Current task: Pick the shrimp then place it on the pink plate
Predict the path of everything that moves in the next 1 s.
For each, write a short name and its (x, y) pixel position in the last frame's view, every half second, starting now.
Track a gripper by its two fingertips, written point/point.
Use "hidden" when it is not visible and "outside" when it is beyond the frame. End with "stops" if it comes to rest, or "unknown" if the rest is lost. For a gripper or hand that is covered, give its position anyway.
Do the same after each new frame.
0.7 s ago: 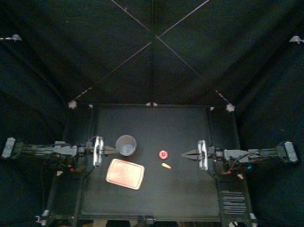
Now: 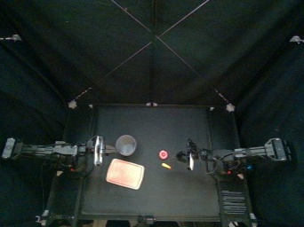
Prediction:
right gripper: (173, 158)/(173, 157) (169, 168)/(166, 161) (166, 170)/(162, 163)

